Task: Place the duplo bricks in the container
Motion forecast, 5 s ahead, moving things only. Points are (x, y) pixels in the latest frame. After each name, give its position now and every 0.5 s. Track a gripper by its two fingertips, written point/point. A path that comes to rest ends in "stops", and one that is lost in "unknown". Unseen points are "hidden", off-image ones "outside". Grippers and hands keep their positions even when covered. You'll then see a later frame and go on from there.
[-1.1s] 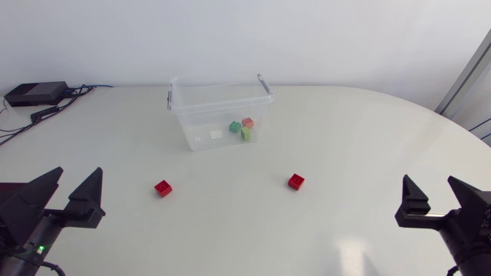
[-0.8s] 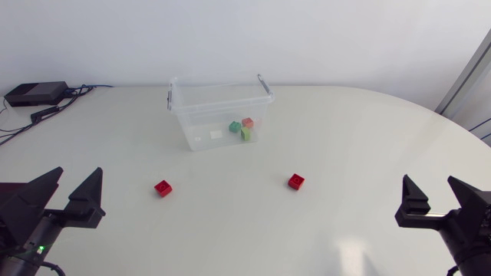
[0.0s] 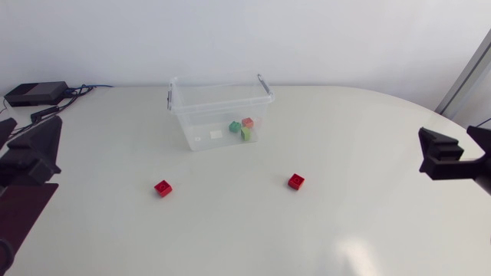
red duplo brick: (163, 189) (163, 189) (163, 189) (163, 189) (163, 189) (163, 189) (163, 189) (163, 189) (164, 186) (165, 184) (167, 172)
robot's left gripper: (20, 123)/(69, 122) (64, 94)/(107, 93) (105, 86)/(141, 89) (127, 99)/(155, 110) (132, 128)/(152, 145) (147, 155)/(163, 174) (149, 177)/(164, 196) (151, 183)/(165, 202) (157, 190)/(168, 203) (164, 191)/(170, 199) (164, 173)/(169, 180)
robot's right gripper: (412, 134)/(462, 133) (379, 110)/(422, 107) (347, 113)/(380, 111) (324, 127)/(351, 122) (317, 156)/(337, 145) (303, 166)/(320, 149) (295, 182)/(311, 162) (293, 190)/(307, 169) (292, 196)/(304, 177) (294, 190)/(300, 180) (296, 169)/(301, 161)

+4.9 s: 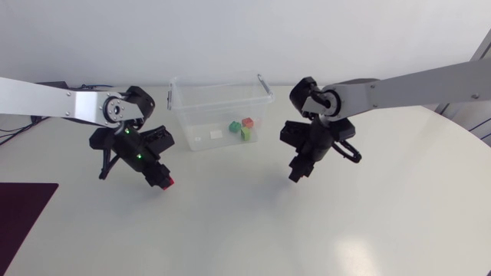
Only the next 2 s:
red duplo brick: (166, 182) (170, 133) (178, 89) (189, 76) (192, 74)
red duplo brick: hidden (289, 126) (274, 93) (251, 75) (244, 77)
robot's left gripper: (164, 183)/(169, 189) (167, 134)/(174, 139) (174, 88)/(182, 92) (186, 77)/(194, 79) (189, 78)/(198, 80)
robot's right gripper: (297, 178)/(302, 171) (286, 131)/(293, 124) (273, 96)/(281, 90) (248, 79)/(257, 75) (239, 81)/(247, 77)

